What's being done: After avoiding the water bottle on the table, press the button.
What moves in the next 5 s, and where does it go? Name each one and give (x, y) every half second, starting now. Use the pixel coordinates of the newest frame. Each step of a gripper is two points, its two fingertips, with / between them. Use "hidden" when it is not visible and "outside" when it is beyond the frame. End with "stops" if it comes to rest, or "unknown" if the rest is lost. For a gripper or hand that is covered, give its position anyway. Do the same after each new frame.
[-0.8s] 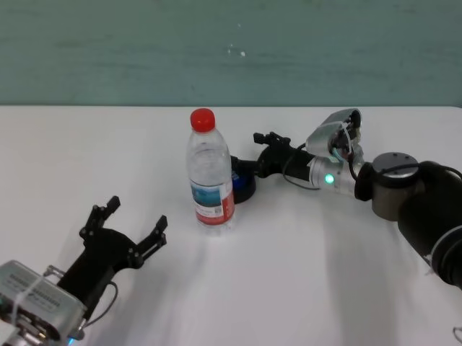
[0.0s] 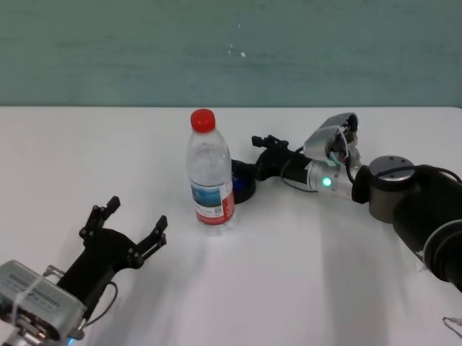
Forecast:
robot's right gripper: (224, 157)/(248, 136) (223, 141)/(248, 118) (235, 132)/(262, 108) (264, 132)/(294, 109) (288, 132)/(323, 110) (303, 134)/(342, 113) (301, 148)/(340, 128) (293, 162)/(331, 142) (292, 169)/(332, 146) (298, 184)/(341, 160) (310, 191)/(354, 171)

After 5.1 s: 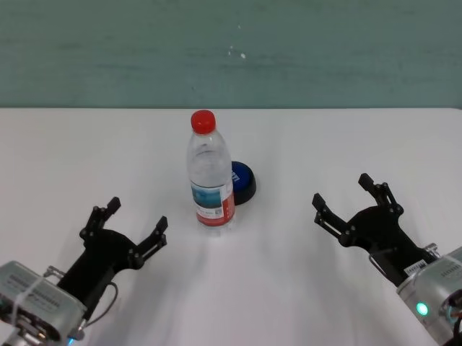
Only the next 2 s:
robot's right gripper: (312, 192)/(355, 172) (311, 197)/(353, 180) (309, 205)/(349, 189) stops

